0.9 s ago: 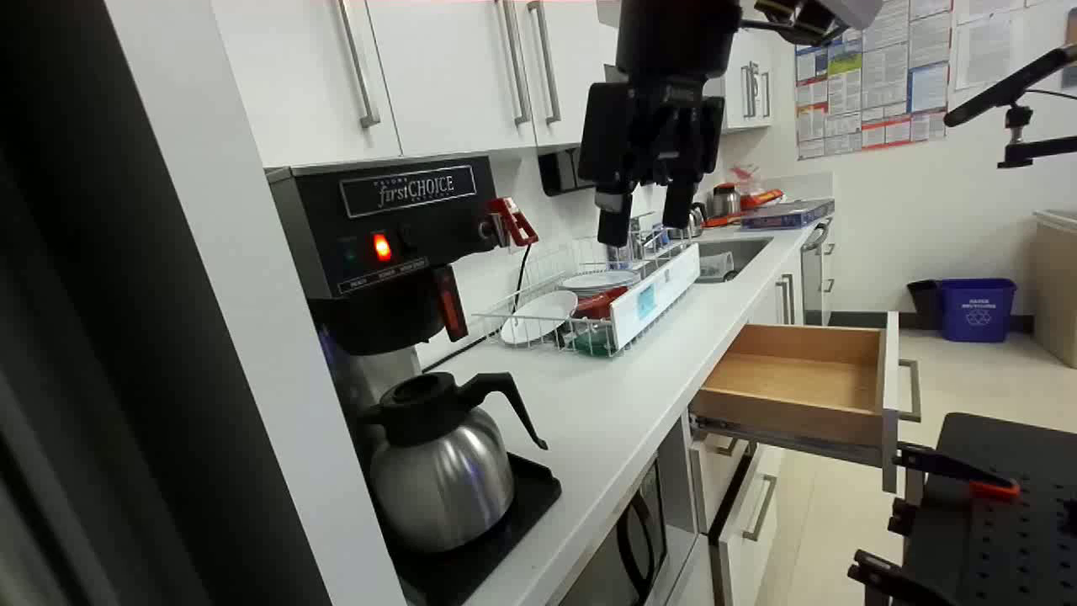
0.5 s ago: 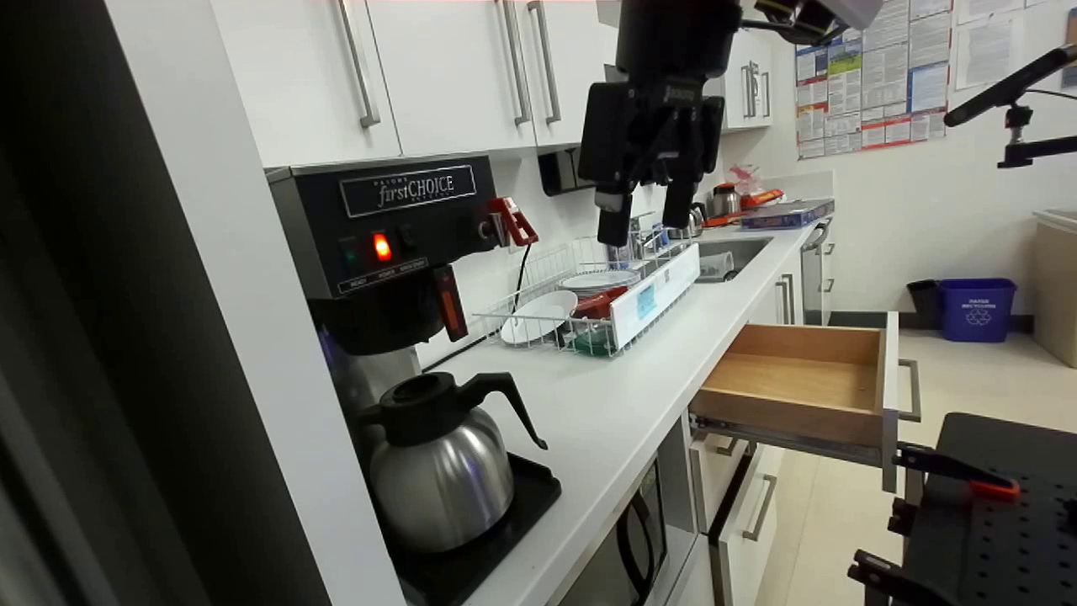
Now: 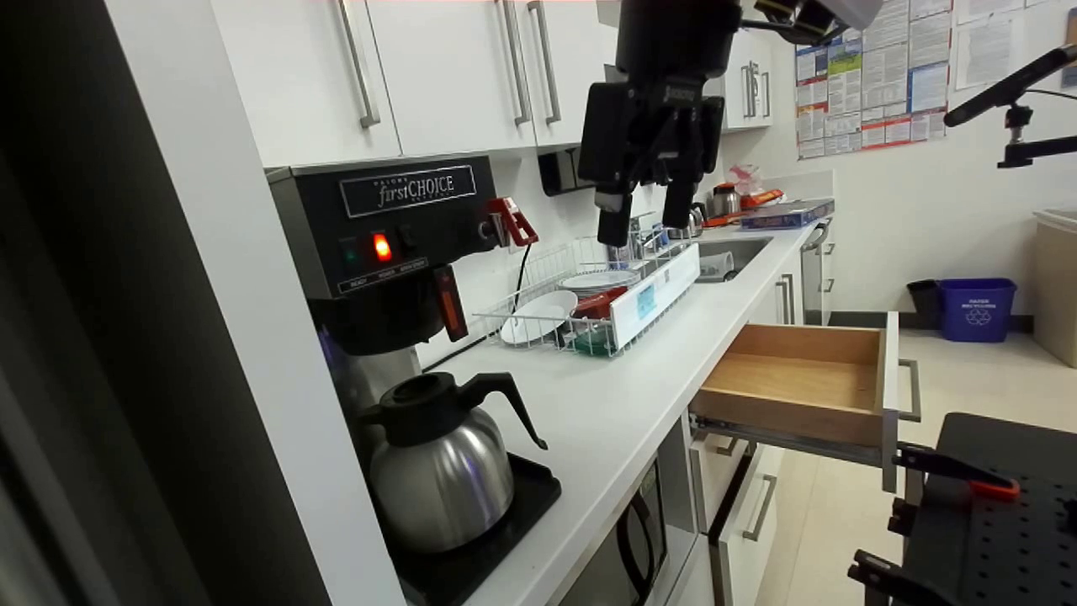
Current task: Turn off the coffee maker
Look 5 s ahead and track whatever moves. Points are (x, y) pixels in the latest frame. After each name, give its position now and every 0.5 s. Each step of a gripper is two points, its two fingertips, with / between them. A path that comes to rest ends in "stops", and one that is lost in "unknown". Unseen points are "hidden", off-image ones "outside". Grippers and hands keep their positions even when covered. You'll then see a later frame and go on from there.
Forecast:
gripper: (671, 228)/(615, 244) (660, 231)/(603, 253) (573, 243)/(536, 256) (477, 250)/(477, 250) (428, 251)/(427, 251) (407, 262)/(406, 262) (395, 242)/(394, 242) (392, 243)/(391, 243) (390, 248)/(389, 248) stops

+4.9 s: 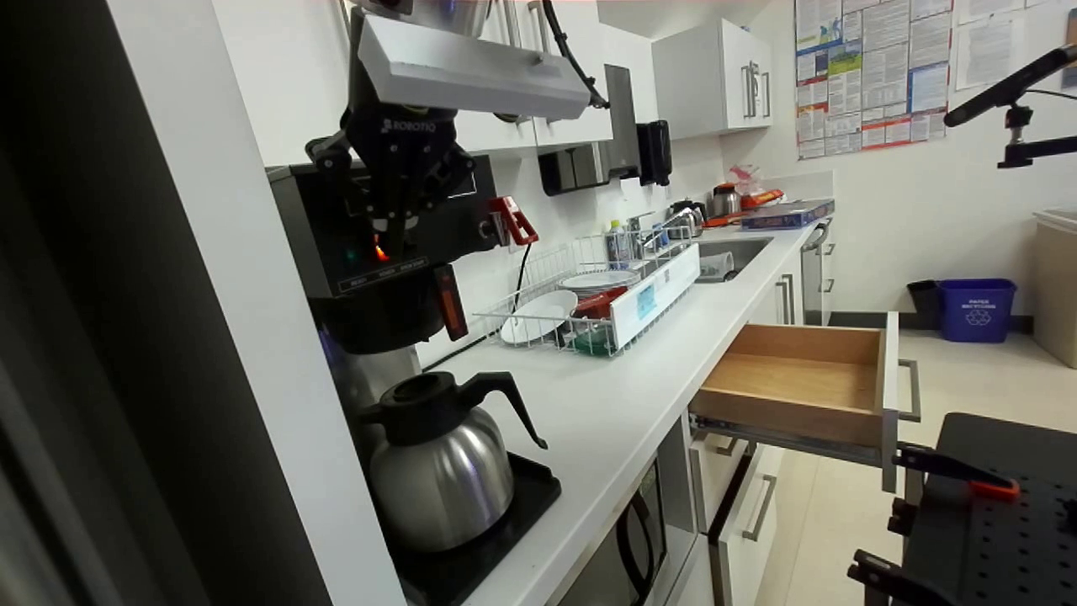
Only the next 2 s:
gripper: (389, 252)/(388, 252) (391, 257)/(390, 257) (404, 295)/(403, 295) (416, 229)/(416, 229) (557, 132)/(556, 132)

